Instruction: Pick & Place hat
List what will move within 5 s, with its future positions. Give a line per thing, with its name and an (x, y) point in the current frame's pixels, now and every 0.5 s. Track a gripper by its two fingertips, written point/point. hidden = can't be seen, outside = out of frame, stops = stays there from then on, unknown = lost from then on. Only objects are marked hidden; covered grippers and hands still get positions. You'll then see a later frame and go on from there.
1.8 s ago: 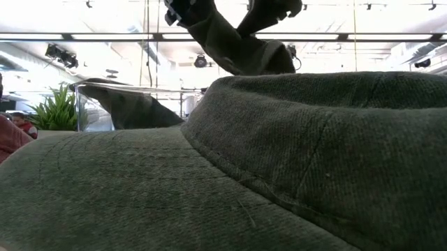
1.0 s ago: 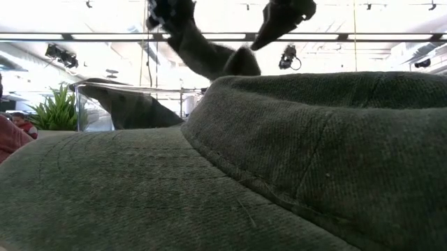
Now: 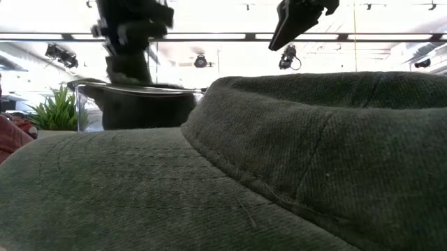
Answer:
dark green cap: (143, 101) (150, 118) (141, 106) (134, 95) (134, 95) (133, 94) stops
dark green cap: (251, 171) (251, 171) (251, 171) (251, 171) (251, 171) (251, 171) (251, 171) (253, 171) (261, 132) (272, 85) (275, 61)
dark green cap: (148, 125) (173, 133) (180, 133) stops
clear plastic bin: (138, 130) (162, 130) (164, 128) (159, 128) stops
robot's left gripper: (139, 85)/(140, 85) (139, 121)/(140, 122) (126, 107)/(130, 112) (136, 41)/(144, 38) (121, 50)/(125, 47) outside (129, 7)/outside (133, 2)/outside outside outside outside
robot's right gripper: (274, 49)/(271, 49) (273, 49)/(270, 49) (273, 49)/(270, 49) (279, 49)/(275, 49) (350, 39)/(337, 43) outside (355, 12)/(330, 35) (309, 144)/(295, 146) (316, 141)/(315, 142) (285, 5)/(285, 5) (274, 8)/(274, 9)

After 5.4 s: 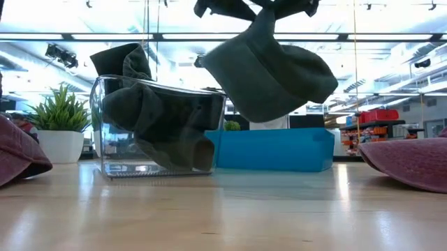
dark green cap: (131, 92) (131, 92) (131, 92) (131, 93) (134, 99) (143, 105) (148, 106) (148, 106) (148, 106) (152, 106) (155, 106)
dark green cap: (269, 71) (268, 69) (249, 49) (175, 43) (133, 54) (139, 62) (151, 63) (155, 65) (151, 65) (155, 69) (162, 73)
dark green cap: (177, 130) (177, 130) (177, 130) (177, 130) (177, 131) (183, 133) (187, 134) (187, 134) (187, 134) (185, 135) (183, 135)
clear plastic bin: (159, 128) (159, 128) (159, 128) (159, 128) (159, 128) (163, 128) (166, 129) (166, 129) (166, 129) (168, 130) (170, 132)
robot's left gripper: (255, 17)/(268, 6) (257, 31)/(264, 25) (249, 19)/(250, 18) outside (180, 42)/(178, 42) (201, 60)/(197, 61) (205, 67)/(200, 67) (207, 30)/(205, 26) (129, 21)/(128, 20) (115, 61)/(115, 61) (147, 57)/(147, 57)
robot's right gripper: (266, 17)/(266, 17) (266, 19)/(266, 19) (275, 28)/(274, 30) (287, 35)/(287, 34) (286, 34)/(286, 34) (285, 29)/(283, 32) (278, 19)/(276, 24) (249, 47)/(249, 47) (234, 79)/(234, 79) (212, 44)/(212, 44) (207, 47)/(207, 47)

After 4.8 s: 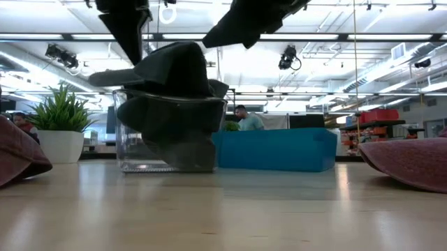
dark green cap: (155, 106) (155, 106) (155, 106) (155, 106) (151, 105) (147, 103) (150, 115) (161, 119) (168, 117) (164, 117) (158, 117)
dark green cap: (162, 73) (162, 73) (162, 73) (162, 73) (152, 62) (142, 50) (145, 85) (159, 88) (168, 84) (166, 83) (162, 81)
dark green cap: (183, 135) (183, 135) (183, 135) (183, 135) (181, 135) (179, 135) (178, 140) (188, 142) (196, 141) (192, 141) (187, 141)
clear plastic bin: (170, 132) (170, 132) (170, 132) (170, 132) (168, 132) (166, 132) (166, 132) (177, 132) (184, 132) (181, 132) (177, 132)
blue plastic bin: (272, 150) (272, 150) (272, 150) (272, 150) (273, 150) (273, 150) (273, 150) (278, 150) (281, 150) stops
robot's left gripper: (141, 65)/(141, 65) (144, 44)/(144, 44) (158, 57)/(165, 57) (159, 70)/(169, 68) (156, 73)/(157, 73) (165, 52)/(164, 52) (158, 104)/(158, 104) (175, 100)/(173, 101) (178, 45)/(179, 41) (136, 96)/(136, 96) (168, 78)/(168, 78)
robot's right gripper: (208, 42)/(208, 42) (219, 37)/(219, 37) (247, 41)/(247, 41) (257, 41)/(256, 40) (260, 45)/(259, 44) (261, 45)/(259, 44) (261, 45)/(259, 44) (249, 39)/(248, 41) (224, 57)/(224, 57) (217, 109)/(217, 109) (208, 110)/(208, 110)

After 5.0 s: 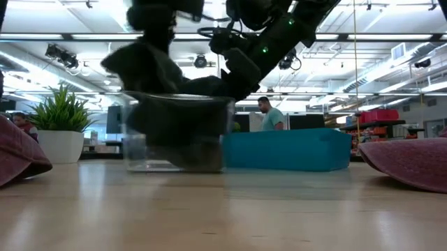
dark green cap: (158, 117) (140, 118) (144, 124) (139, 133) (136, 126) (133, 122) (137, 129) (140, 135) (161, 126) (165, 124) (165, 124)
dark green cap: (162, 81) (155, 89) (159, 102) (153, 108) (152, 97) (151, 90) (152, 102) (154, 114) (172, 89) (176, 84) (176, 84)
dark green cap: (187, 141) (167, 141) (172, 145) (161, 149) (160, 145) (159, 144) (157, 147) (155, 150) (181, 147) (186, 146) (186, 146)
clear plastic bin: (177, 132) (156, 131) (162, 131) (155, 132) (152, 131) (150, 130) (150, 131) (151, 132) (174, 131) (179, 131) (179, 131)
robot's left gripper: (168, 78)/(168, 78) (173, 96)/(173, 96) (160, 127)/(160, 127) (158, 124)/(158, 124) (173, 59)/(173, 59) (141, 69)/(141, 69) (149, 97)/(149, 97) (135, 131)/(135, 131) (159, 57)/(159, 57) (168, 18)/(168, 18) (171, 22)/(174, 21)
robot's right gripper: (208, 110)/(208, 110) (205, 96)/(205, 96) (215, 69)/(215, 69) (216, 71)/(216, 71) (195, 49)/(195, 49) (183, 101)/(183, 101) (184, 117)/(184, 117) (200, 71)/(200, 71) (270, 5)/(270, 5) (392, 2)/(384, 10) outside/(445, 74)

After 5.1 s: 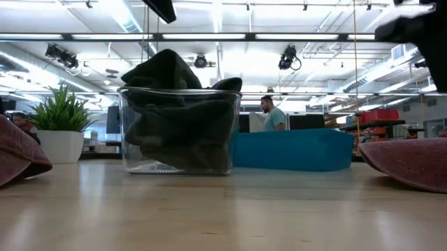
maroon cap: (416, 162) (417, 156) (401, 119) (330, 62) (310, 98) (290, 134) (294, 146) hidden hidden hidden hidden
maroon cap: (15, 153) (15, 153) (15, 153) (15, 153) (15, 153) (15, 153) (15, 153) (15, 153) (15, 153) (18, 127) (23, 68)
robot's left gripper: (172, 22)/(174, 21) (172, 22)/(174, 21) (172, 22)/(174, 21) (176, 19)/(179, 19) (177, 19)/(180, 18) (176, 19)/(180, 18) (170, 17)/(173, 15) (55, 22)/(53, 12) outside outside outside
robot's right gripper: outside/(445, 90) outside/(434, 137) (440, 96)/(437, 96) (313, 36)/(313, 36) (294, 102)/(294, 102) (290, 123)/(290, 122) (300, 122)/(296, 115) (292, 85)/(288, 79) (287, 75)/(282, 70) (274, 67)/(271, 64) (255, 8)/(242, 17)

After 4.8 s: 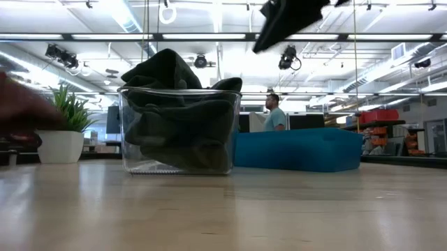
maroon cap: (20, 107) (29, 8) (91, 25) (134, 32) (146, 34) (161, 35) (177, 38) (282, 43) (294, 74) (297, 118) (304, 125)
robot's right gripper: (264, 51)/(258, 53) outside outside outside (206, 40)/(199, 44) (205, 44)/(205, 45) (216, 43)/(216, 43) (303, 42)/(302, 43) (306, 57)/(307, 57) (308, 115)/(308, 115) (321, 124)/(320, 117)

